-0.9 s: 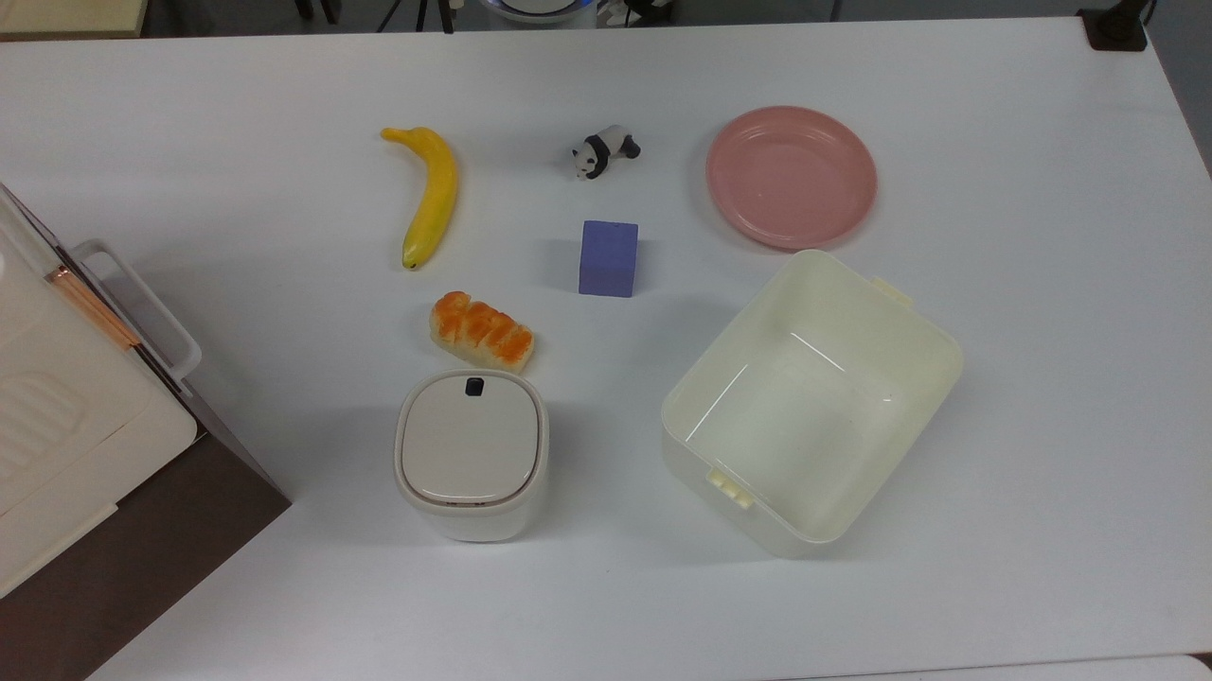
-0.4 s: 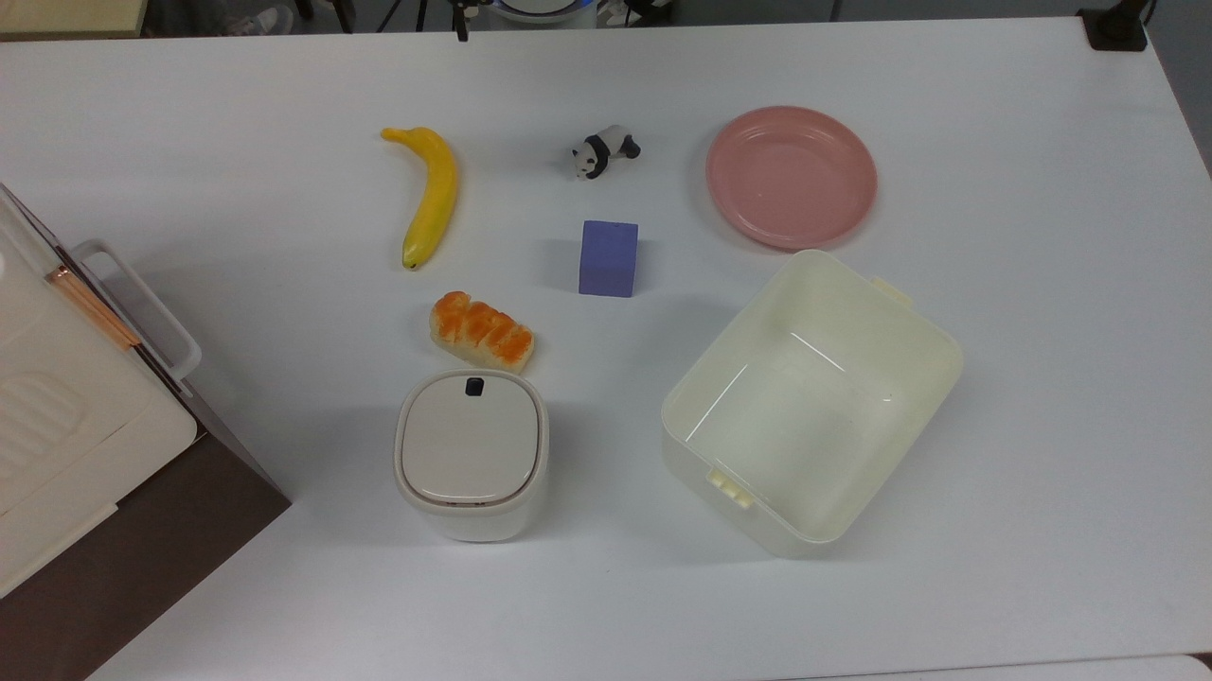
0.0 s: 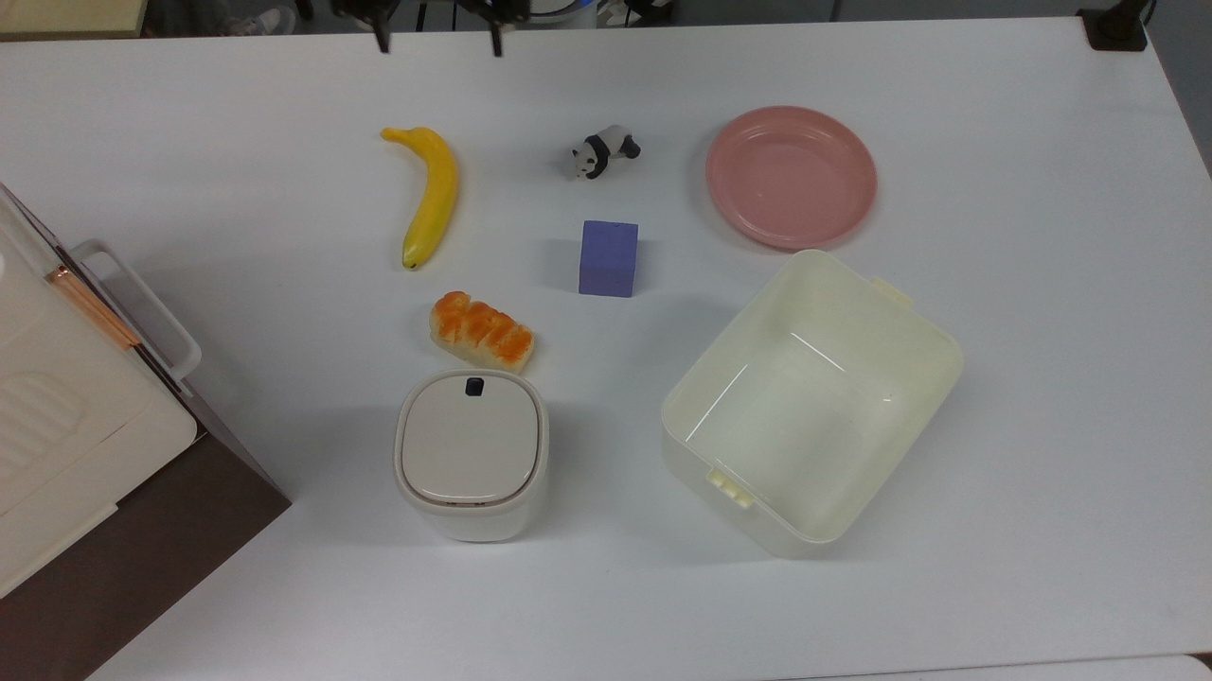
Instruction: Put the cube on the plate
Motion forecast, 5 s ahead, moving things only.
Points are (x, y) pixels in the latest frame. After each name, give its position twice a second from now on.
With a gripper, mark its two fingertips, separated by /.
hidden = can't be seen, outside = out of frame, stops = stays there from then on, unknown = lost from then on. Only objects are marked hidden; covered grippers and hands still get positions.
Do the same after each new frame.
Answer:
purple cube: (608, 257) (608, 257) (608, 257) (611, 259) (616, 258) (667, 223) (759, 170) (782, 168) (773, 163) stops
gripper: (396, 50)/(497, 53) (488, 132)/(581, 126) (563, 213)/(646, 212) (584, 245)/(662, 242) (600, 248)/(644, 248) (629, 212)/(672, 210) (743, 157)/(783, 148) (766, 148)/(820, 132) (730, 138)/(807, 126) (537, 131)/(634, 140) (454, 68)/(556, 81)

